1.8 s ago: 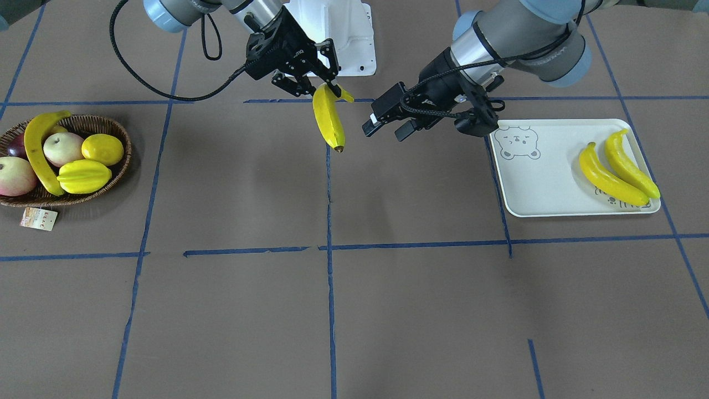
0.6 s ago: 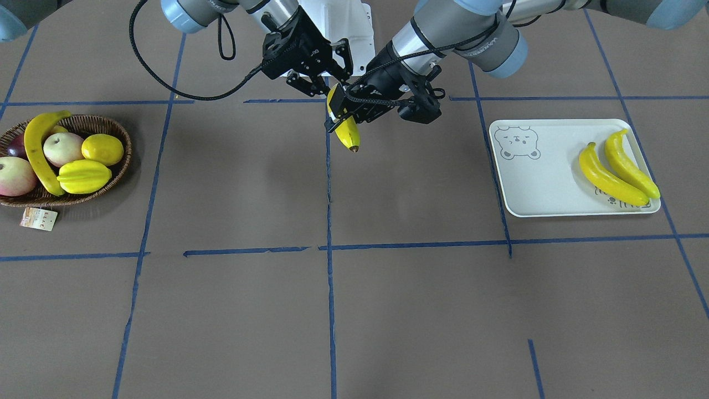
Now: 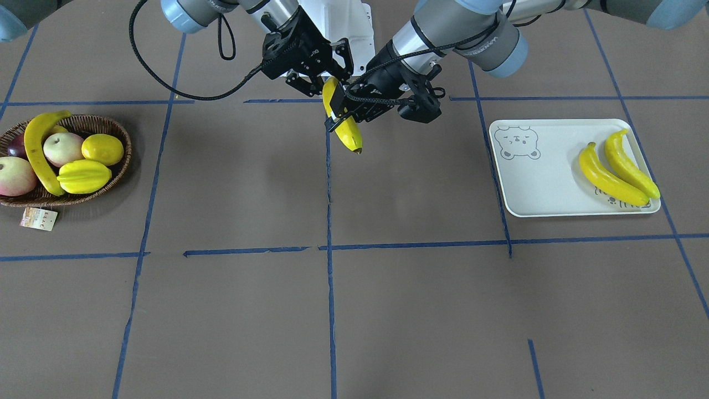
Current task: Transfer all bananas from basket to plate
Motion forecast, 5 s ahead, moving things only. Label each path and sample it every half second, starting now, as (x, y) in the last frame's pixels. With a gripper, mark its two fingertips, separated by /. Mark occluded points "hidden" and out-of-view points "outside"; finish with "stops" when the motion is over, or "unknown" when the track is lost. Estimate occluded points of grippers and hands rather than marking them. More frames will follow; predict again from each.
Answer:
yellow banana: (342, 116) (370, 129) (410, 140) (472, 147) (535, 154) (583, 161) (590, 167) (592, 174) stops
robot's left gripper: (340, 131)/(329, 130) (352, 139)/(341, 138) (412, 165)/(403, 167) (491, 173)/(483, 177) (553, 172)/(546, 178) (591, 177)/(584, 184) (602, 187)/(595, 194) (616, 183)/(597, 200) (621, 167)/(595, 181) (610, 156)/(583, 165) (605, 152)/(577, 160)
robot's right gripper: (358, 93)/(336, 105) (355, 85)/(319, 104) (310, 99)/(274, 115) (251, 125)/(212, 137) (207, 126)/(164, 136) (153, 124)/(105, 136) (136, 124)/(88, 137) (132, 125)/(83, 137) (108, 123)/(58, 136) (73, 113)/(25, 126) (53, 102)/(5, 115)

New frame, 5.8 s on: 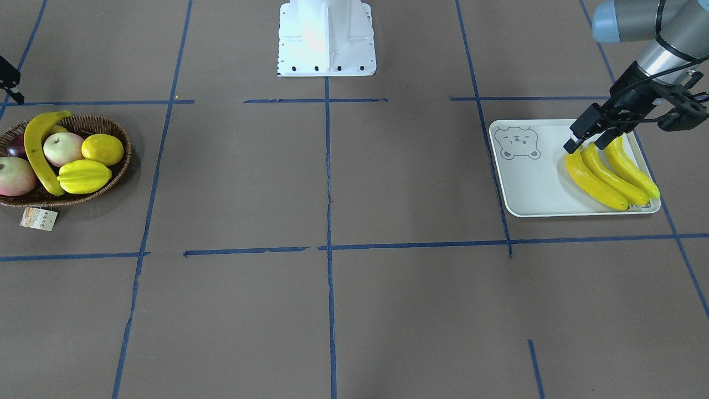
robot's right gripper: (22, 103)/outside (12, 112)/outside (22, 116)/outside (39, 113)/outside (51, 124)/(10, 123) (52, 124)/(8, 120) (50, 126)/(6, 120) (57, 129)/(14, 122) (55, 128)/(13, 121) (55, 125)/(18, 118) (54, 126)/(30, 122)

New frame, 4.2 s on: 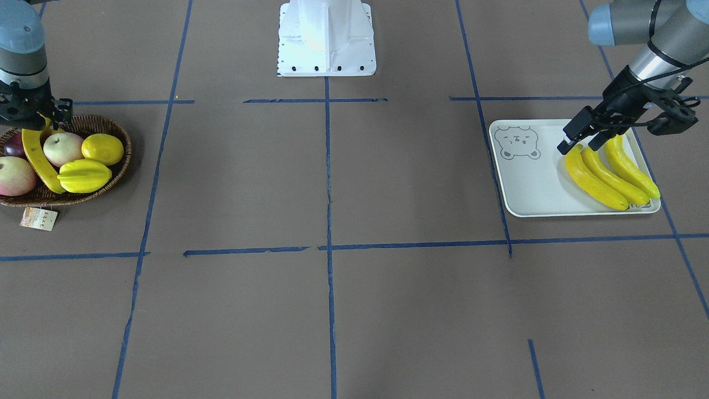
long-stemmed yellow banana: (40, 153) (43, 153) (47, 153) (48, 155) (47, 160) (45, 165) (97, 163) (158, 159) (220, 154) (274, 150) (311, 147)
yellow starfruit: (84, 176) (89, 172) (95, 168) (97, 167) (95, 170) stops
robot's left gripper: (590, 149)/(561, 153) (588, 150)/(559, 153) (587, 150)/(558, 153) (586, 150)/(556, 153) (584, 150)/(555, 153) (584, 150)/(554, 153) (580, 150)/(551, 153) (560, 153)/(531, 154) (510, 154)/(481, 160) (456, 141)/(424, 156) (405, 128)/(373, 150)
robot's right gripper: (56, 127)/(14, 120) (52, 125)/(23, 120) (53, 126)/(30, 122) (39, 128)/(15, 123) (27, 129)/(3, 122) (43, 131)/(17, 124) (96, 132)/(71, 127) (166, 132)/(144, 130) (229, 132)/(209, 132) (266, 126)/(247, 125) (306, 126)/(286, 125)

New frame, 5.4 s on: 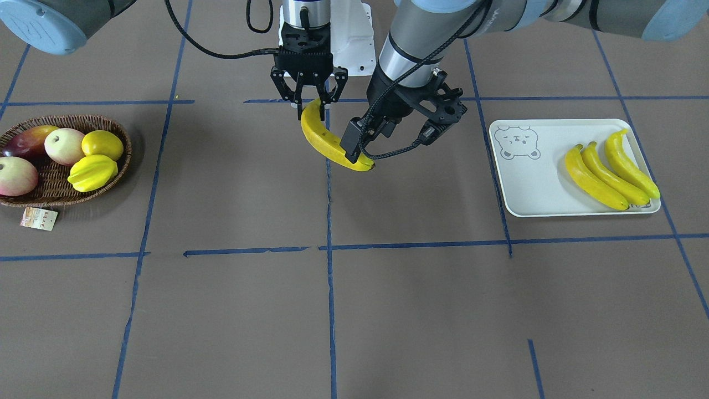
long-stemmed yellow banana: (332, 140) (336, 136) (338, 134) (339, 133) (342, 132) (356, 134) (415, 138) (473, 142) (508, 154) (544, 166) (563, 172)
robot's left gripper: (383, 135)/(351, 158) (377, 138)/(347, 162) (373, 139)/(345, 162) (365, 146)/(347, 161) (360, 148)/(349, 157) (375, 152)/(364, 161) (442, 158)/(431, 165) (522, 163)/(511, 170) (562, 167)/(551, 173) (575, 178)/(565, 184) (601, 177)/(574, 189)
robot's right gripper: (322, 120)/(303, 119) (327, 116)/(308, 115) (328, 115)/(308, 114) (328, 114)/(309, 114) (336, 105)/(303, 106) (335, 96)/(289, 98) (306, 103)/(259, 105) (251, 123)/(202, 126) (215, 130)/(165, 135) (207, 130)/(158, 136) (198, 132)/(147, 139)

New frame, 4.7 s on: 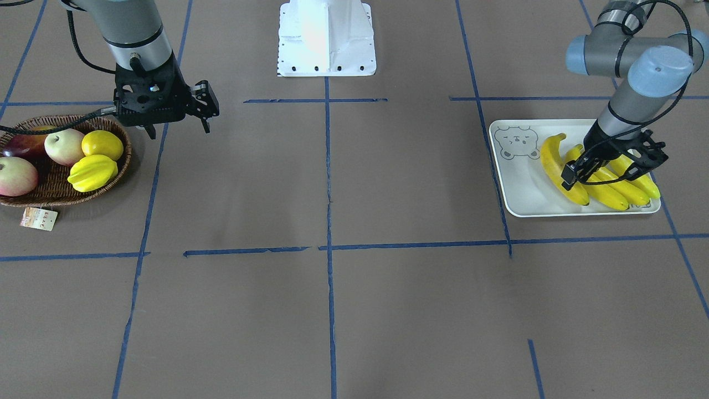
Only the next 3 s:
robot's left gripper: (579, 181)/(567, 187) (627, 175)/(595, 184) (689, 167)/(647, 164) outside/(697, 136) outside outside outside
robot's right gripper: (207, 131)/(157, 137) (166, 137)/(113, 146) (43, 135)/outside outside outside outside outside

